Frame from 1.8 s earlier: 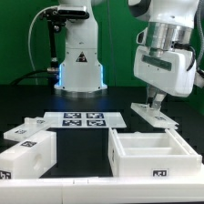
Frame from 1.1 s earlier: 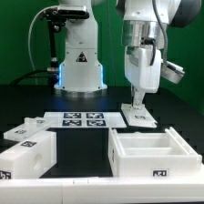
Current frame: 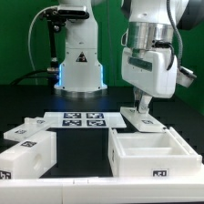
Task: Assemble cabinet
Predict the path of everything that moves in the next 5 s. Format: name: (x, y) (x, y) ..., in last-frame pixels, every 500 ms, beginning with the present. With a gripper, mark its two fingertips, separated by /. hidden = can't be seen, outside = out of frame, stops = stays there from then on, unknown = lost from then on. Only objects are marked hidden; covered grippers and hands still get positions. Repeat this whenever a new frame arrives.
white cabinet door with handle: (142, 119) (146, 120) (149, 127) (151, 129) (154, 132) (160, 137) (164, 141) stops
gripper: (141, 109)/(142, 110) (146, 110)/(147, 111) (148, 116)/(149, 117) (150, 119)/(151, 120) (151, 119)/(152, 120) (162, 128)/(163, 129) (163, 130)/(164, 131) (164, 132)/(165, 133) (157, 120)/(166, 126) (142, 110)/(158, 120) (108, 106)/(117, 108)

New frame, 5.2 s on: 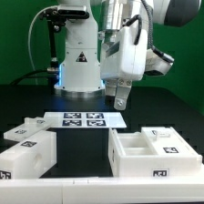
gripper: (110, 105)/(119, 108) (74, 103)/(80, 102) (48, 101)/(50, 100) (45, 96)/(44, 90) (35, 114)/(35, 118) (38, 123)/(44, 134) (30, 119)/(31, 128) (28, 115)/(26, 121) (31, 117)/(27, 126) (33, 118)/(28, 127) (34, 118)/(22, 126)

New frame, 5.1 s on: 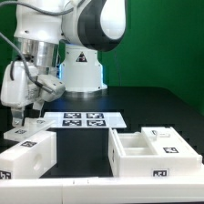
white cabinet door with handle: (30, 129) (30, 129) (30, 129) (30, 129) (29, 130) (29, 130) (29, 128) (31, 128) (34, 129) (37, 131) (43, 129)
gripper: (34, 118)/(20, 125) (34, 114)/(17, 119) (37, 116)/(21, 121) (36, 121)/(20, 128) (34, 123)/(23, 128) (29, 125)/(27, 126) (29, 122)/(28, 123) (32, 122)/(31, 123) (38, 125)/(38, 126) (35, 126)/(35, 127) (42, 123)/(43, 124)

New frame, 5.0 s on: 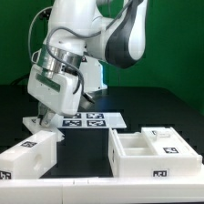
white cabinet door with handle: (43, 129) (59, 108) (62, 106) (81, 96) (102, 90) (124, 87) (131, 73) (145, 63) (139, 70) (141, 69) (139, 69)
gripper: (42, 123)/(43, 124) (49, 115)/(51, 116) (60, 104)/(63, 105) (86, 86)/(89, 86) (92, 87)/(96, 87) (131, 80)/(133, 80) (125, 72)/(128, 72) (143, 57)/(146, 56) (141, 66)/(143, 65) (141, 62)/(143, 61) (139, 63)/(141, 62)

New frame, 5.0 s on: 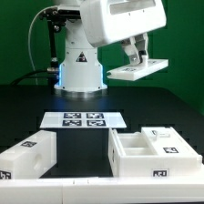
white cabinet door with handle: (139, 69) (127, 94) (119, 99) (119, 114) (115, 111) (115, 113) (114, 114) (113, 116) (111, 117) (108, 118) (94, 119)
gripper: (139, 63)/(141, 62) (127, 87)/(127, 86) (118, 90)/(117, 89) (120, 108)/(120, 107) (116, 104)/(116, 103) (109, 106)/(108, 105) (112, 108)/(111, 107) (114, 112)/(113, 111) (113, 111)/(113, 110) (112, 111)/(112, 110) (96, 114)/(96, 113)

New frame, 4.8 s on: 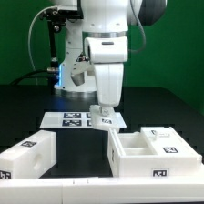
white cabinet door with handle: (104, 119) (77, 120) (82, 118) (102, 118) (110, 117) (117, 113) (115, 113) (120, 119) (121, 120) (122, 122) (122, 124)
gripper: (108, 112)/(107, 111) (80, 115)/(80, 114) (85, 112)/(85, 111) (101, 112)/(101, 111) (110, 112)/(110, 111) (116, 108)/(116, 107) (114, 108)/(113, 107) (120, 114)/(119, 113) (121, 113)/(121, 112) (124, 115)/(123, 114) (120, 119)/(119, 118)

